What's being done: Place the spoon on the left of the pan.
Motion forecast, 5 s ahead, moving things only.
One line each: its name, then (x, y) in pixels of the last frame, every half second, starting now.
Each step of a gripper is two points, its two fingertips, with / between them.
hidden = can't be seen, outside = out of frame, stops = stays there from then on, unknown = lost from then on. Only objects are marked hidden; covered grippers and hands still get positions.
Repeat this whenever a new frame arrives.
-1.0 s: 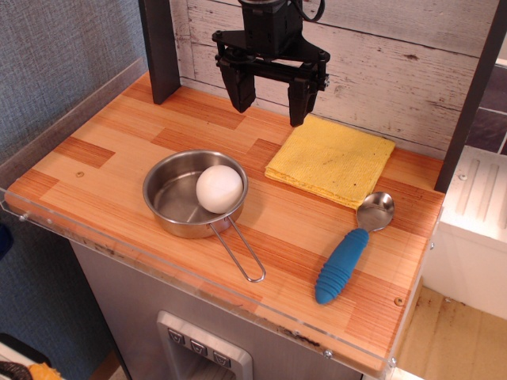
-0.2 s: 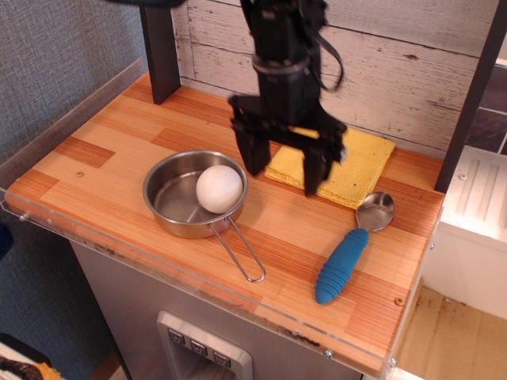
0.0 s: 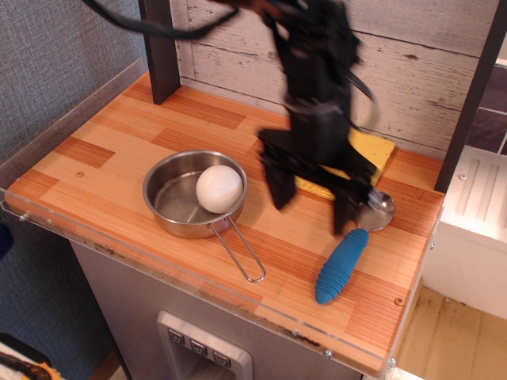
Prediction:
spoon with blue handle: (354, 247) (354, 247) (354, 247) (364, 231) (383, 208) (291, 125) (180, 84) (119, 105) (117, 143) (127, 154) (127, 154)
black robot gripper: (280, 207)/(337, 234) (300, 231)/(348, 257) (320, 254)/(359, 280) (337, 246)/(364, 262) (353, 223)/(381, 237) (264, 139)/(287, 149) (160, 98)/(180, 107) (97, 119)/(114, 128) (97, 155)/(113, 165) (99, 144)/(132, 162) (91, 102)/(134, 123)

